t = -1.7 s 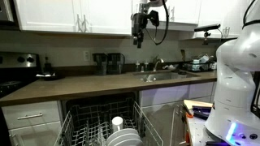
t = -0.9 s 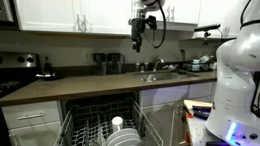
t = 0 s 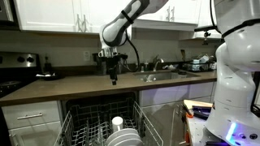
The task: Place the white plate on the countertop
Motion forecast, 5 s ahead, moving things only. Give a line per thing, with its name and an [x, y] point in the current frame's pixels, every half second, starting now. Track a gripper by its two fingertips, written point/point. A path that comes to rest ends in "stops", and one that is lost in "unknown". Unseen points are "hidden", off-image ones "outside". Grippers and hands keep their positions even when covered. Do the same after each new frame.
gripper: [116, 81]/[115, 85] [115, 84]/[114, 88] [113, 92]/[112, 98] [112, 105]/[110, 114] [111, 114]/[109, 123] [112, 115]/[110, 125] [114, 121]/[112, 131] [119, 126]/[118, 137] [121, 126]/[121, 136] [122, 130]/[122, 135] [119, 131]/[119, 132]

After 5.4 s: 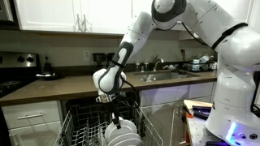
white plate: [121, 133] [121, 123] [120, 110] [120, 98] [119, 89] [118, 85] [117, 81] [116, 79] [114, 79] [111, 79] [110, 80]
gripper: [119, 127]/[119, 128] [120, 118]/[120, 119] [120, 104]/[120, 105] [119, 92]/[119, 93] [119, 85]/[119, 86] [118, 79]/[118, 81] [117, 77]/[117, 78] [116, 79]/[117, 81] [113, 79]/[113, 80] [110, 79]/[110, 81] [109, 83]/[109, 87]

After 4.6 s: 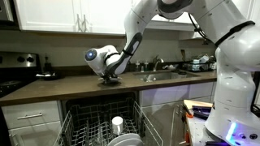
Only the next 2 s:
gripper: [109, 79]/[109, 81] [109, 83]/[109, 87] [109, 80]/[108, 87] [104, 83]/[102, 93] [99, 93]/[97, 102]

